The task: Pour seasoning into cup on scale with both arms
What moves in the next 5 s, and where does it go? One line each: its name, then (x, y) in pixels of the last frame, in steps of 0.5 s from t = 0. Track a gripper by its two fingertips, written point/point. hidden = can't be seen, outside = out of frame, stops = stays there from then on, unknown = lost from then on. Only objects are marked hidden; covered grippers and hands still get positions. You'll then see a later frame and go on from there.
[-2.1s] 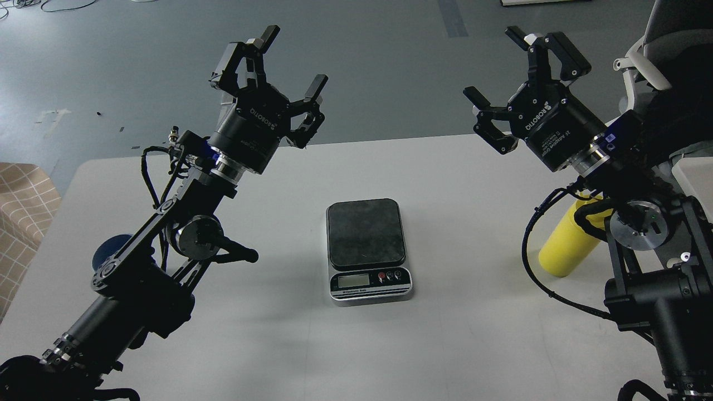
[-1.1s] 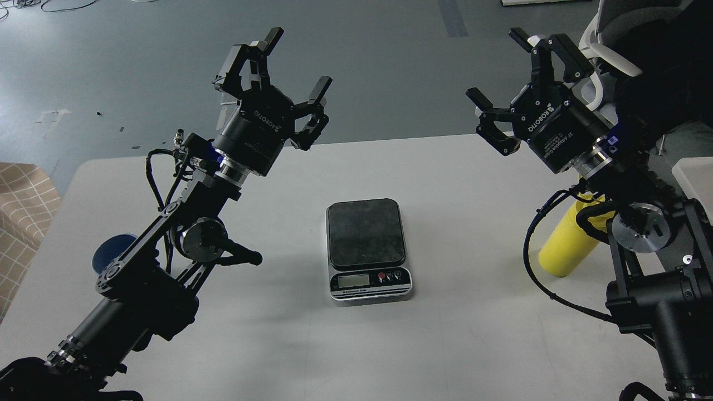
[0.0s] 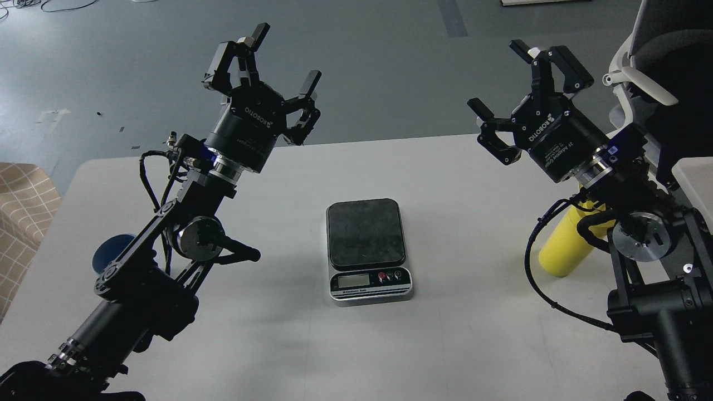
robot's left gripper: (265, 27)/(314, 70) (268, 28)/(316, 71) (269, 29)/(317, 72) (272, 28)/(320, 71) outside/(286, 29) (210, 28)/(209, 57) (144, 123)/(114, 125) (86, 178)/(47, 177) (76, 227)/(31, 220) (96, 237)/(55, 231) (120, 243)/(82, 239)
robot's right gripper: (515, 44)/(474, 97) (515, 44)/(474, 98) (517, 44)/(475, 98) (517, 45)/(476, 98) (517, 50)/(477, 102) (518, 50)/(477, 103) (520, 59)/(479, 110) (522, 62)/(481, 113) (522, 65)/(481, 116) (525, 73)/(484, 123) (535, 71)/(492, 121)

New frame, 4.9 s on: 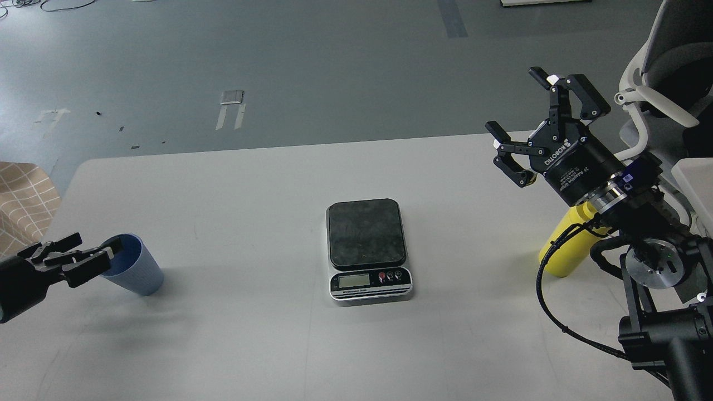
blue ribbed cup: (128, 264) (128, 264) (128, 264) (129, 264) (131, 264) (138, 251) (195, 220) (318, 197) (359, 201) (362, 208) (362, 211)
robot's left gripper: (119, 242)/(81, 238) (121, 245)/(83, 241) (128, 247)/(102, 242) (125, 249)/(107, 245) (110, 247)/(110, 247) (112, 249)/(112, 249) (176, 185)/(176, 185) (318, 163)/(318, 163) (350, 175)/(350, 175) (353, 181)/(353, 181) (355, 185)/(352, 182)
robot's right gripper: (535, 71)/(492, 120) (534, 72)/(492, 121) (533, 72)/(491, 121) (533, 73)/(491, 123) (533, 74)/(492, 123) (533, 73)/(492, 122) (534, 74)/(492, 123) (545, 75)/(501, 124) (554, 74)/(509, 122) stops

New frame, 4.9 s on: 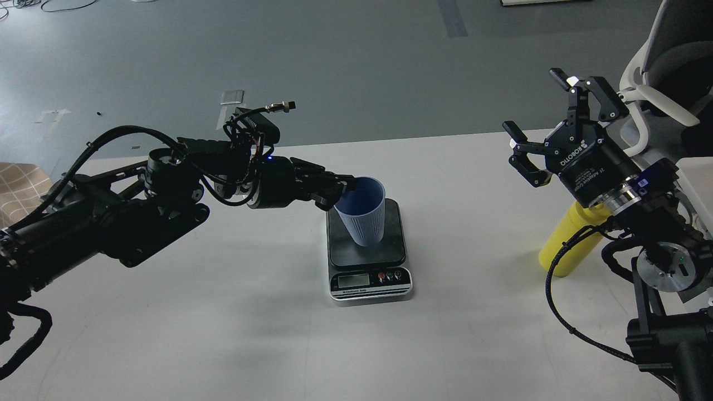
robot's left gripper: (354, 184)/(352, 183) (360, 188)/(347, 177) (376, 156)/(348, 148) (365, 132)/(339, 133) (364, 130)/(338, 132) (361, 104)/(337, 111) (357, 106)/(334, 114) (346, 108)/(323, 116) (347, 108)/(324, 116) (337, 110)/(315, 117) (334, 108)/(311, 116)
robot's right gripper: (555, 72)/(510, 120) (555, 71)/(510, 119) (556, 70)/(511, 118) (555, 65)/(509, 115) (599, 27)/(527, 84) outside/(641, 116) (695, 185)/(620, 202) (663, 235)/(601, 246) (635, 244)/(579, 254) (621, 222)/(568, 231) (606, 215)/(555, 226)

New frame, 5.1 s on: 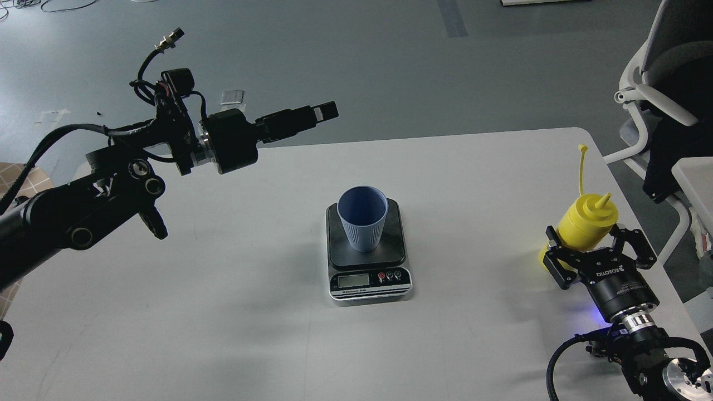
yellow squeeze bottle: (579, 232) (587, 231) (587, 209) (577, 148) (557, 101) (490, 77) (414, 136) (423, 115) (438, 84) (489, 100) (537, 144)
robot's left gripper: (334, 108)/(311, 116) (332, 108)/(309, 115) (322, 87)/(301, 98) outside/(273, 32) outside/(264, 10) outside/(258, 8) outside/(239, 3) outside outside/(247, 6) outside/(258, 9) outside/(253, 7)
robot's right gripper: (604, 216)/(554, 227) (575, 224)/(573, 225) (577, 203)/(577, 203) (570, 99)/(570, 99) (551, 85)/(551, 85) (477, 65)/(477, 65) (400, 124)/(400, 124) (404, 116)/(404, 116) (424, 73)/(424, 73) (507, 68)/(507, 68) (546, 119)/(546, 119)

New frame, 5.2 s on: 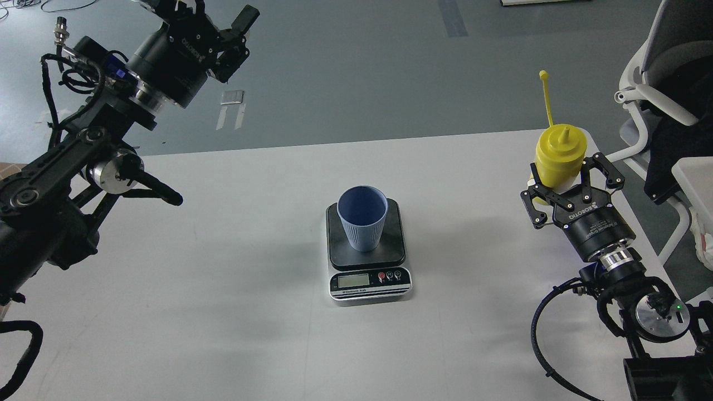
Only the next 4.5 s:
yellow squeeze bottle: (557, 163) (556, 203) (558, 209) (559, 214) (563, 222) stops
robot's left gripper: outside/(251, 6) outside/(244, 19) outside/(244, 20) outside/(243, 21) outside/(242, 19) outside/(232, 15) outside/(225, 7) outside outside outside
robot's right gripper: (546, 155)/(546, 155) (545, 207)/(542, 208) (574, 202)/(528, 219) (576, 201)/(528, 220) (592, 210)/(540, 229) (614, 223)/(559, 241) (697, 177)/(626, 199) outside/(655, 34) outside outside/(405, 30)

